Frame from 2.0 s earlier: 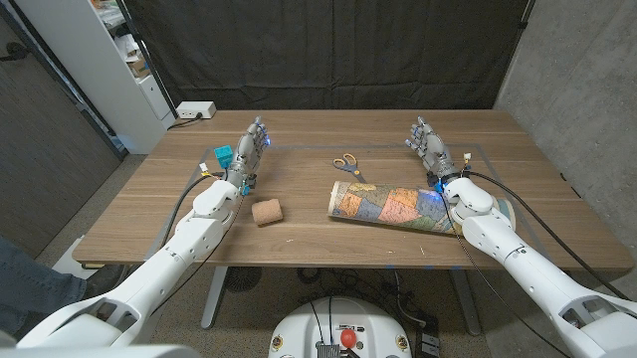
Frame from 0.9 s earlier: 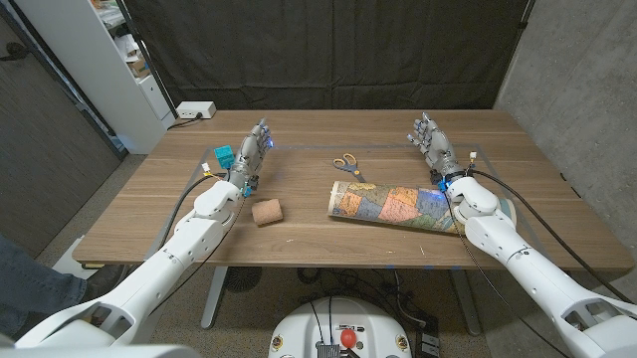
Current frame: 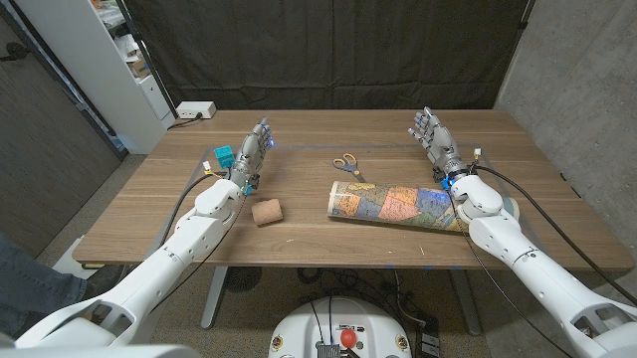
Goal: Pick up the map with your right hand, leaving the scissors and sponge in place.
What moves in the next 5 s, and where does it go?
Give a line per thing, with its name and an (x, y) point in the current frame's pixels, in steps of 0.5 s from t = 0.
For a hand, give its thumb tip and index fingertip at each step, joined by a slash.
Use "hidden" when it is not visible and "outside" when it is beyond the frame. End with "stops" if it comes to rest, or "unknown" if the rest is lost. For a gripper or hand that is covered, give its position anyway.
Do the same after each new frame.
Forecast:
robot's right hand: (418, 112) (418, 109) (420, 106) (421, 103) (425, 101) (427, 100) (431, 102) (436, 103) (436, 104) (439, 108) (440, 111)

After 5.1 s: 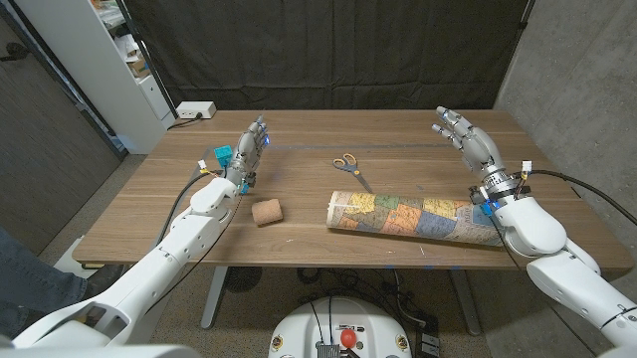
right robot hand: (446, 117)/(438, 108) (446, 119)/(438, 110) (445, 121)/(437, 112) (445, 124)/(438, 115) (446, 127)/(440, 117) (445, 129)/(440, 118) (443, 131)/(438, 120) (442, 134)/(437, 122) (443, 137)/(438, 124) (446, 142)/(441, 129) (446, 147)/(441, 133)

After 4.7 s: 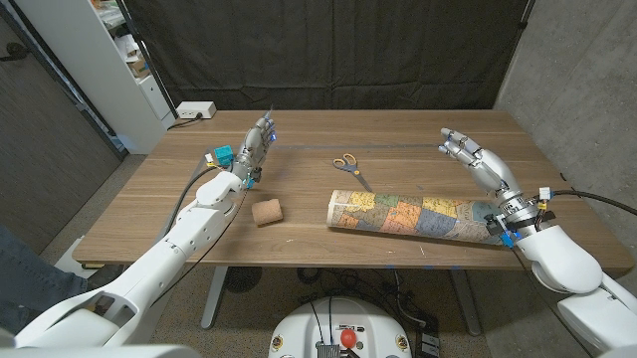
right robot hand: (447, 144)/(442, 130) (445, 148)/(440, 134) (441, 152)/(439, 136) (437, 158)/(436, 141) (433, 166)/(434, 145) (430, 174)/(433, 148) (426, 183)/(431, 151) (422, 191)/(428, 154) (420, 198)/(426, 156) (419, 205)/(426, 155) (419, 210)/(425, 159)

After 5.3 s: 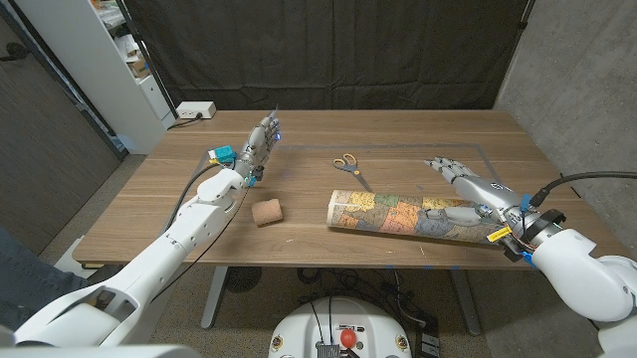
right robot hand: (419, 213)/(425, 161) (420, 215)/(425, 162) (421, 216)/(425, 164) (420, 220)/(426, 169) (419, 223)/(426, 173) (417, 226)/(425, 177) (416, 228)/(424, 180) (416, 230)/(422, 182) (416, 233)/(420, 186) (416, 236)/(418, 190) (414, 236)/(418, 192)

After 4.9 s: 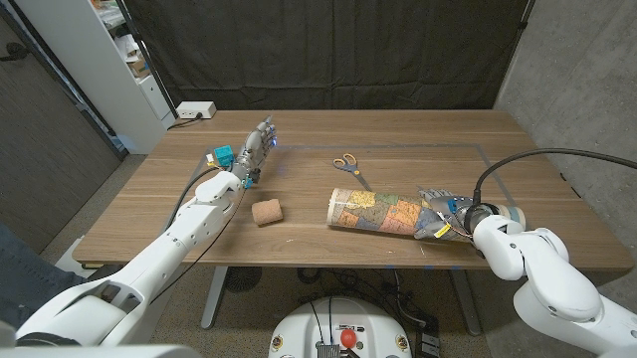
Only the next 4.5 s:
rolled colorful map: (426, 215) (426, 214) (432, 216) (438, 218) (439, 214) (438, 209) (438, 201) (440, 194) (442, 185) (442, 174)
right robot hand: (414, 236)/(418, 192) (414, 235)/(417, 192) (418, 232)/(419, 193) (422, 231)/(423, 197) (424, 227)/(422, 195) (426, 222)/(422, 191) (428, 215)/(423, 183) (430, 208)/(425, 175) (433, 201)/(427, 166) (433, 190)/(427, 155)

